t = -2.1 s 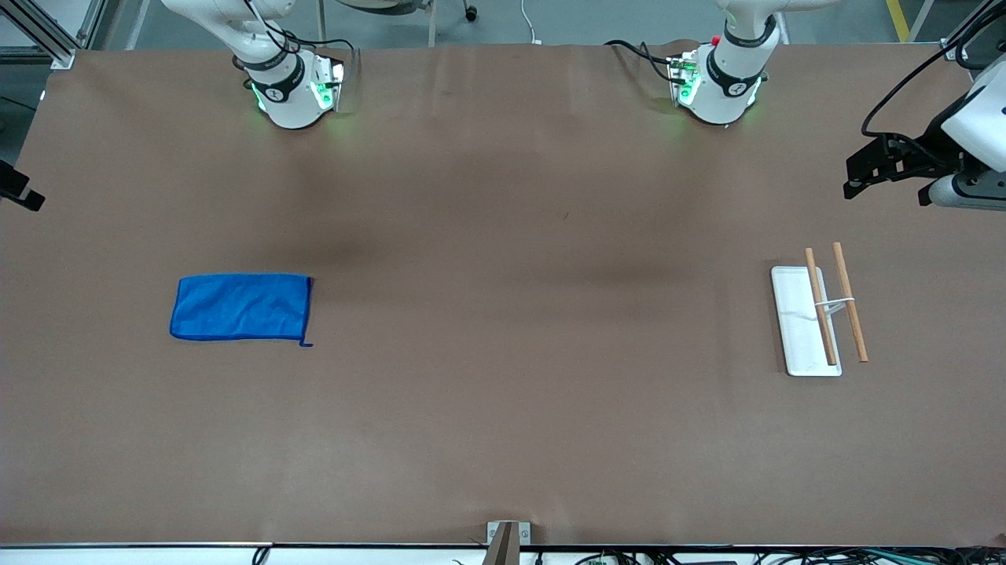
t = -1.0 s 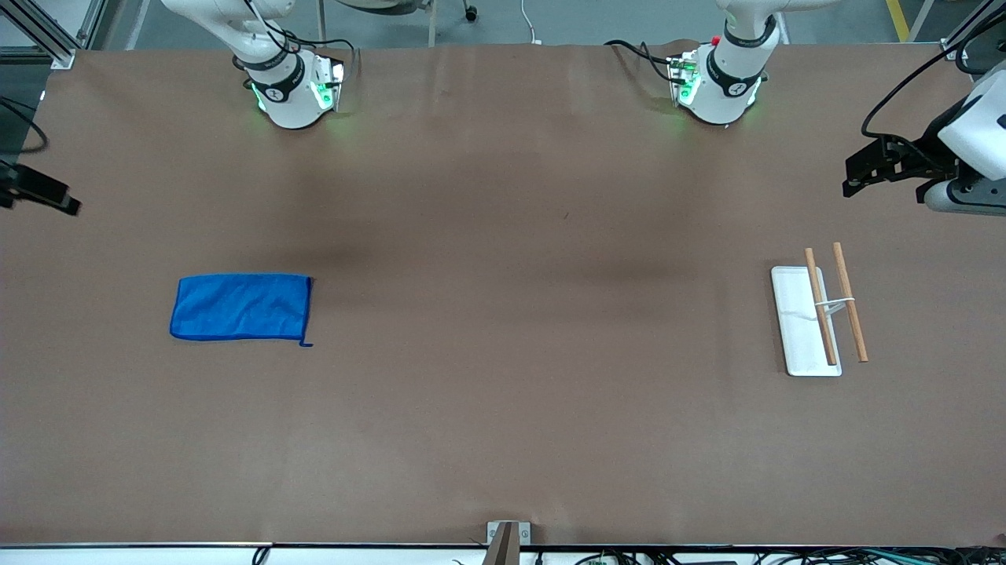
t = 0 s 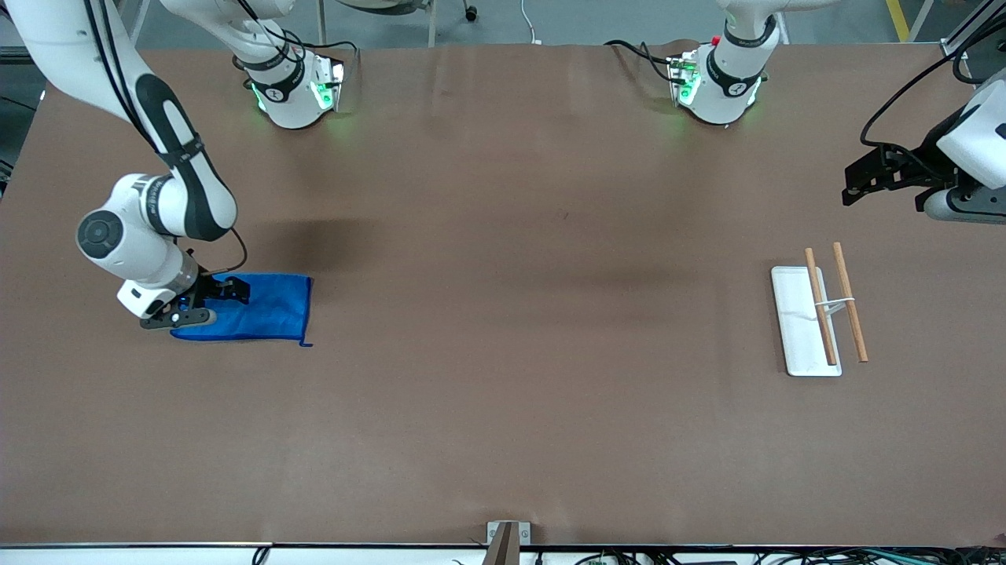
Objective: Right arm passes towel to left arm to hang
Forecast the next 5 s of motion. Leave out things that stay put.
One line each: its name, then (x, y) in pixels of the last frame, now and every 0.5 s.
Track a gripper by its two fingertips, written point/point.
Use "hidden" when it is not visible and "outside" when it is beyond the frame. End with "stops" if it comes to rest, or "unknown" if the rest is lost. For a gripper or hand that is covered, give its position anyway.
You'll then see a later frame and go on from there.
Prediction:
blue towel: (242, 308) (242, 308) (242, 306) (241, 304) (265, 297) (357, 277) (449, 257) (532, 223) (591, 206) (620, 205) (626, 207)
robot's left gripper: (847, 201)/(913, 206) (844, 204)/(910, 210) (843, 206)/(908, 212) (842, 208)/(908, 214) (832, 212)/(897, 219) (757, 205)/(813, 224) (705, 203)/(739, 235) (697, 235)/(698, 268) (652, 222)/(640, 247) (630, 209)/(611, 230) (645, 210)/(627, 228)
robot's right gripper: (201, 305)/(242, 300) (209, 311)/(248, 304) (217, 312)/(240, 308) (226, 304)/(233, 303) (205, 289)/(207, 289) (270, 284)/(272, 283) (425, 262)/(426, 261) (533, 210)/(534, 208) (591, 187)/(592, 185) (624, 193)/(625, 192) (624, 195)/(626, 194)

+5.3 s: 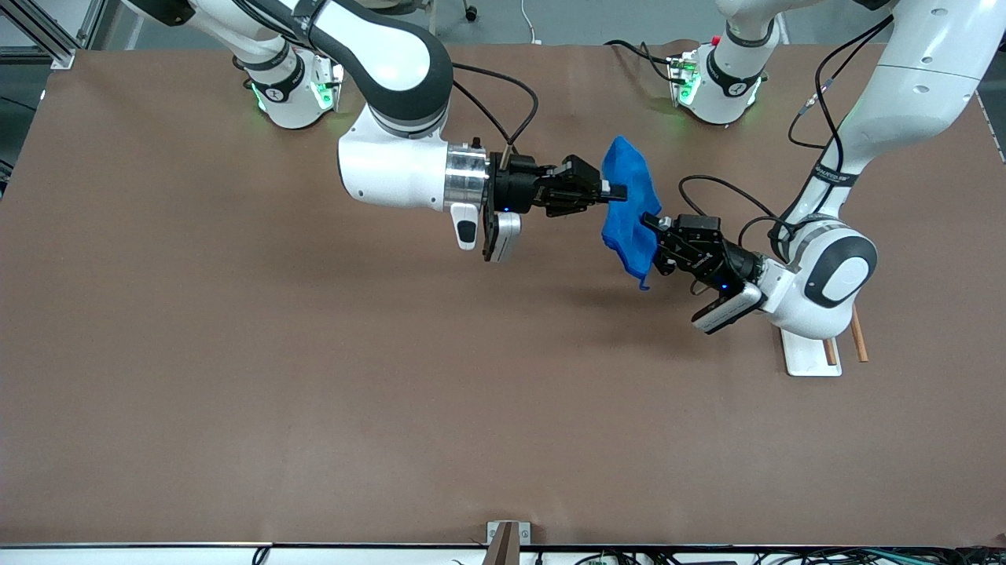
blue towel: (630, 209) (625, 224) (626, 243) (641, 270) (670, 291) (736, 292) (802, 293) (843, 292) (853, 293) (860, 295) (865, 296)
robot's left gripper: (643, 217)/(635, 225) (648, 225)/(647, 226) (656, 230)/(655, 231) (657, 248)/(657, 249) (712, 276)/(713, 277) (798, 275)/(799, 275) (842, 275)/(844, 275) (882, 272)/(884, 273) (900, 273)/(901, 273) (918, 276)/(919, 276) (915, 282)/(917, 283)
robot's right gripper: (624, 195)/(626, 194) (622, 199)/(626, 195) (538, 248)/(559, 231) (375, 308)/(405, 289) (221, 324)/(263, 314) (119, 308)/(172, 306) (5, 256)/(69, 266) outside/(26, 208) outside/(44, 204) outside/(43, 196) outside/(42, 196)

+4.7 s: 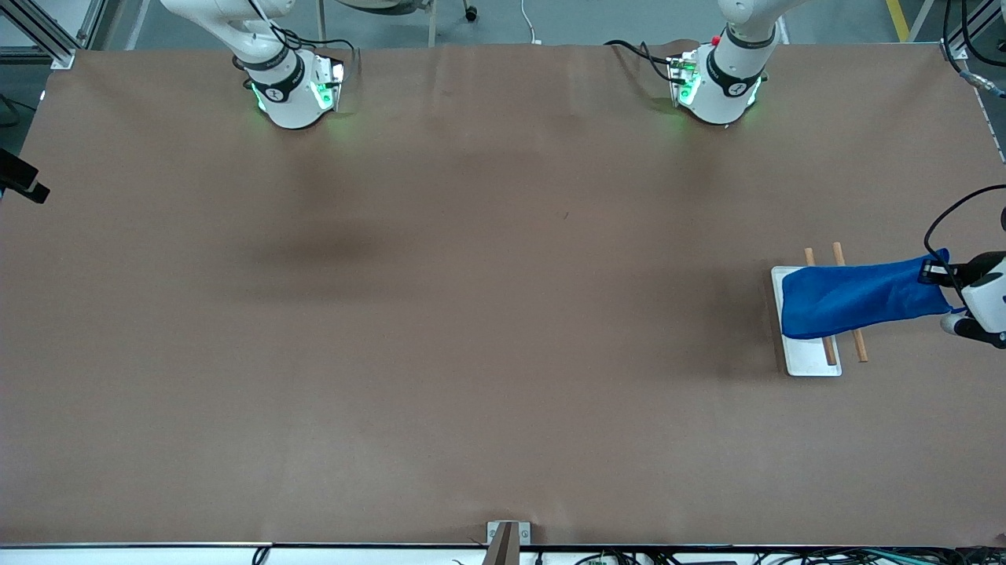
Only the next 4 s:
blue towel: (863, 295) (865, 296) (862, 297) (822, 303) stops
robot's left gripper: (921, 278)/(922, 278) (922, 284)/(923, 285) (933, 287)/(934, 288) (916, 290)/(941, 295) (952, 304)/outside (948, 300)/outside (900, 256)/(965, 254) (846, 229)/(915, 231) (829, 190)/(895, 191)

